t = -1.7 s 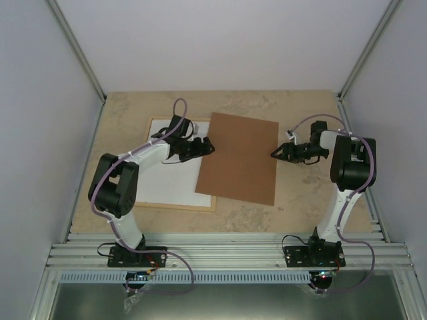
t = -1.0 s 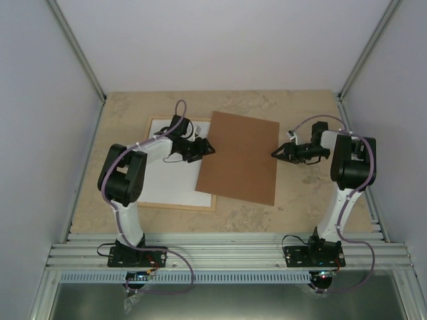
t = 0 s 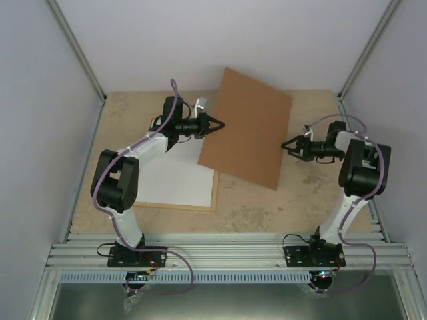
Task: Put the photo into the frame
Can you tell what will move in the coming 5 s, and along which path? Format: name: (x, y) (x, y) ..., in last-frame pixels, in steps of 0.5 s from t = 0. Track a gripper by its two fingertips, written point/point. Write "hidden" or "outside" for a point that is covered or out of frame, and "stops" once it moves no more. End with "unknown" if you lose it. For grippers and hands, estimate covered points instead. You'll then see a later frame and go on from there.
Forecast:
brown backing board: (250, 127) (251, 124) (253, 120) (255, 119) (258, 124) (249, 131) (237, 136) (226, 143) (227, 149) (225, 153) (220, 159)
wooden frame holding white photo: (178, 159) (178, 159) (178, 159) (180, 159) (189, 157) (208, 154) (219, 152) (218, 155) (218, 163) (218, 167) (218, 167)
robot's left gripper: (224, 125)/(224, 125) (221, 120)/(221, 118) (139, 123)/(155, 115) (122, 161)/(139, 155) (150, 166)/(163, 161) (174, 161)/(188, 159) (162, 152)/(176, 149) (163, 154)/(177, 151) (164, 152)/(177, 149) stops
robot's right gripper: (282, 146)/(288, 152) (283, 128)/(283, 128) (282, 126)/(282, 126) (283, 128)/(283, 128) (287, 132)/(287, 132) (283, 142)/(284, 143) (263, 129)/(263, 129) (253, 142)/(253, 142) (254, 157)/(254, 157) (253, 150)/(253, 150) (247, 154)/(247, 155)

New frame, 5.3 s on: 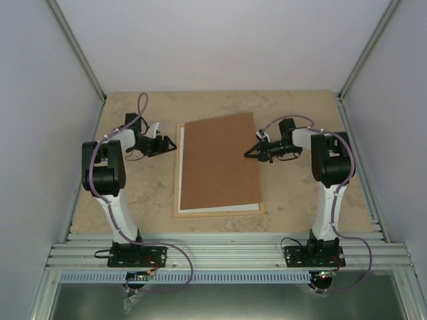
brown backing board: (219, 160) (220, 162) (217, 163) (214, 164) (214, 164) (215, 163) (214, 165) (214, 165) (214, 165) (215, 165) (226, 166)
robot's left gripper: (164, 151)/(176, 148) (165, 150)/(176, 146) (170, 147)/(179, 145) (174, 146)/(181, 144) (174, 145)/(185, 142) (173, 145)/(185, 142) (173, 144)/(185, 142) (173, 144)/(185, 142) (163, 148)/(176, 145) (167, 164)/(178, 166) (185, 153)/(190, 154)
robot's right gripper: (245, 156)/(245, 156) (245, 158)/(245, 158) (243, 159)/(243, 159) (239, 159)/(239, 160) (237, 159)/(243, 164) (238, 156)/(250, 159) (236, 161)/(250, 163) (240, 160)/(254, 159) (233, 159)/(239, 157) (239, 170)/(244, 170) (249, 171)/(254, 171)

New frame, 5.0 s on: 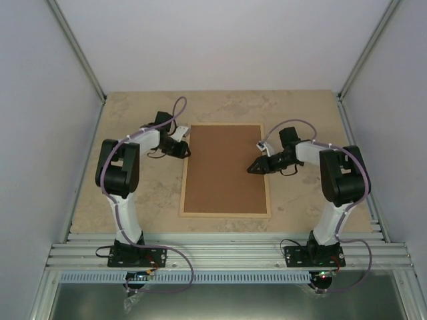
robot's left gripper: (184, 153)/(189, 155) (189, 142)/(199, 145) (160, 111)/(183, 118) (159, 167)/(181, 169) (165, 165)/(184, 172) (175, 171)/(180, 192) (186, 177)/(185, 195) (190, 180)/(187, 196) (197, 170)/(196, 191) (229, 175)/(228, 197) (243, 185)/(241, 207)
robot's right gripper: (248, 171)/(254, 171) (248, 156)/(256, 152) (252, 112)/(268, 91) (217, 163)/(223, 141) (210, 186)/(210, 164) (217, 189)/(216, 167) (227, 191)/(228, 170) (228, 193)/(227, 172) (241, 178)/(248, 162) (263, 173)/(270, 172) (265, 179)/(269, 180)

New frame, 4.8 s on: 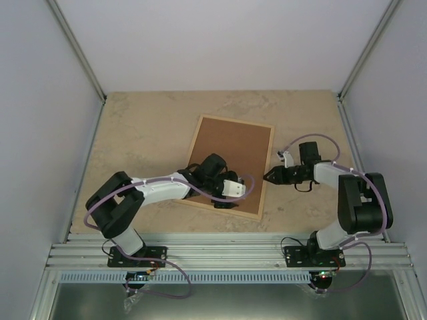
robot's left gripper: (240, 183)/(238, 205) (248, 186)/(245, 208) (252, 188)/(248, 210) (254, 190)/(249, 212) (256, 189)/(252, 210) (254, 179)/(252, 198) (219, 166)/(221, 186) (185, 181)/(185, 197) (185, 184)/(185, 197) (193, 188)/(192, 199) (194, 189)/(194, 200)
robot's right gripper: (264, 177)/(270, 178) (264, 180)/(266, 180) (264, 179)/(266, 179) (264, 179)/(266, 179) (264, 179)/(266, 179) (264, 179)/(266, 179) (259, 172)/(263, 170) (211, 180)/(213, 177) (209, 189)/(211, 187) stops

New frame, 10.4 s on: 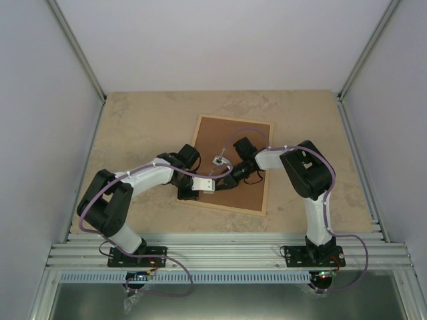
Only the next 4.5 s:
brown backing board: (230, 161) (230, 161) (231, 161) (234, 162) (238, 164) stops
wooden frame holding white photo: (230, 161) (230, 161) (231, 161) (234, 162) (238, 164) stops
robot's left gripper: (198, 191)/(197, 199) (197, 192)/(197, 200) (198, 193)/(197, 200) (197, 178)/(199, 185) (190, 169)/(196, 173) (192, 174)/(201, 176) (195, 172)/(204, 174) stops
robot's right gripper: (213, 189)/(214, 188) (214, 189)/(215, 188) (214, 189)/(215, 188) (222, 191)/(223, 189) (229, 195)/(230, 192) (217, 203)/(216, 198) (211, 208)/(211, 204) (208, 210)/(207, 205) (211, 212)/(211, 207) (212, 211)/(212, 207)

